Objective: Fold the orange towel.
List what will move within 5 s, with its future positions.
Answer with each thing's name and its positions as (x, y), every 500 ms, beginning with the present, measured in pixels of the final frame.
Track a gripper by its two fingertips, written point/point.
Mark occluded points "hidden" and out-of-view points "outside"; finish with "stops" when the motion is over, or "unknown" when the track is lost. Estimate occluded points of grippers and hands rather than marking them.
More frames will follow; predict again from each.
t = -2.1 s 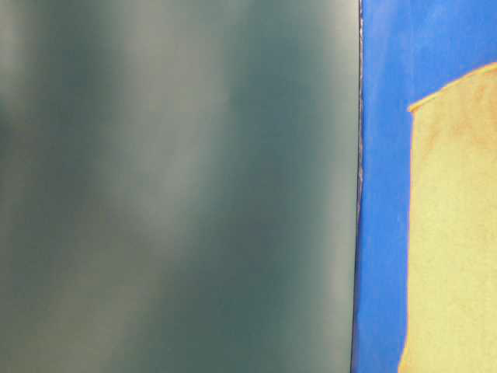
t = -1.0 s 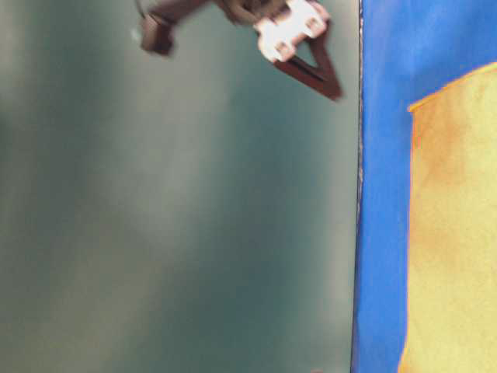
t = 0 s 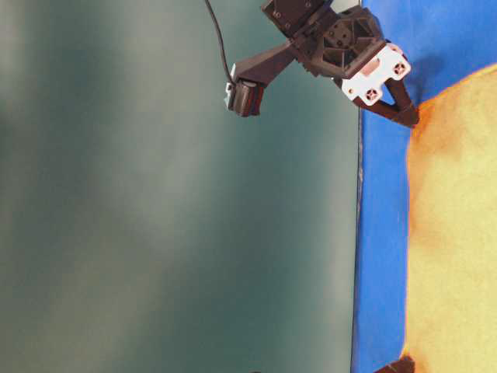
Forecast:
orange towel: (458, 237) (449, 237) (439, 237) (459, 232) (489, 226) (489, 225) (489, 225) (489, 225) (490, 227) (491, 228) (481, 228)
right gripper: (415, 124)/(414, 124) (384, 127)/(383, 126) (377, 124)/(376, 124) (422, 96)/(419, 95) (479, 60)/(476, 60) (495, 58)/(495, 59) (492, 59)/(474, 65) (455, 90)/(447, 91) (483, 96)/(474, 96) (495, 92)/(493, 92) (476, 90)/(473, 90)
left gripper: (412, 359)/(409, 357) (378, 359)/(375, 357) outside outside outside outside outside outside outside outside outside

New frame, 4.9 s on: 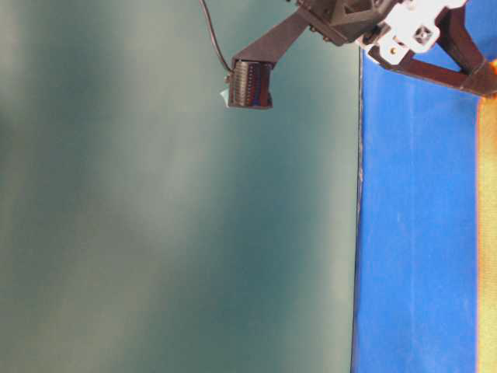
orange towel: (491, 228) (429, 225) (406, 235) (382, 245) (393, 177) (393, 56) (420, 94) (443, 154) (443, 158) (445, 167) (448, 177)
right gripper: (495, 92)/(492, 92) (370, 78)/(368, 77) (328, 112)/(326, 111) (286, 146)/(284, 145) (288, 164)/(286, 163) (291, 115)/(290, 115) (303, 148)/(301, 146) (323, 187)/(322, 187) (333, 194)/(329, 195) (315, 153)/(311, 154) (290, 98)/(287, 99)
left gripper: outside outside outside (303, 336)/(297, 334) (296, 186)/(290, 184) (309, 1)/(303, 1) (406, 45)/(398, 43) (469, 190)/(460, 185) (486, 191)/(433, 188) (421, 240)/(375, 237) (335, 302)/(308, 299)

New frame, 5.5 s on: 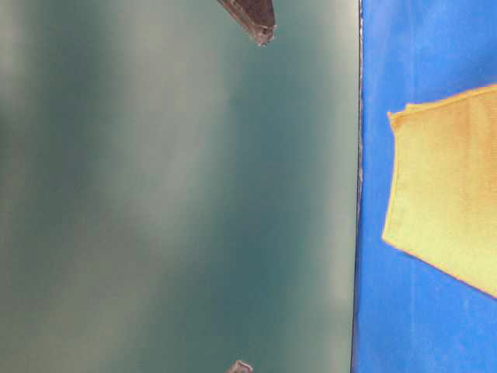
orange towel: (450, 186) (450, 186) (451, 187) (452, 188) (452, 188) (444, 186) (431, 185) (418, 183) (430, 183) (457, 184) (474, 185)
right gripper: (265, 43)/(262, 43) (279, 71)/(276, 73) (349, 99)/(343, 101) (417, 127)/(409, 127) (412, 126)/(410, 125) (394, 128)/(393, 127) (375, 124)/(373, 123) (356, 119)/(354, 118) (390, 109)/(386, 109) (457, 95)/(450, 98) (494, 90)/(470, 94)
left gripper: (248, 365)/(240, 362) (259, 338)/(246, 331) (333, 282)/(325, 277) (407, 227)/(402, 225) (407, 232)/(404, 232) (391, 238)/(389, 236) (367, 248)/(364, 246) (343, 258)/(339, 256) (380, 273)/(375, 267) (453, 292)/(447, 279) (495, 310)/(468, 296)

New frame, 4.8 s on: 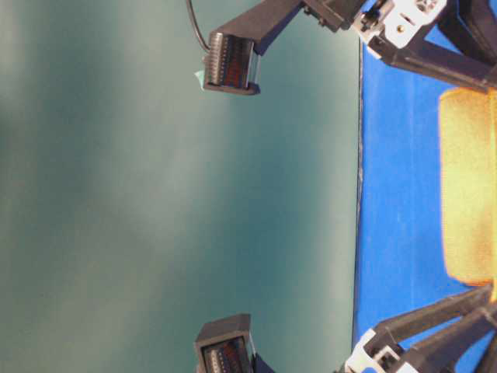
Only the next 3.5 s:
right gripper: (495, 87)/(488, 91) (384, 71)/(366, 79) outside outside outside outside outside outside
left gripper: (495, 303)/(489, 287) (389, 343)/(366, 333) outside outside outside outside outside outside

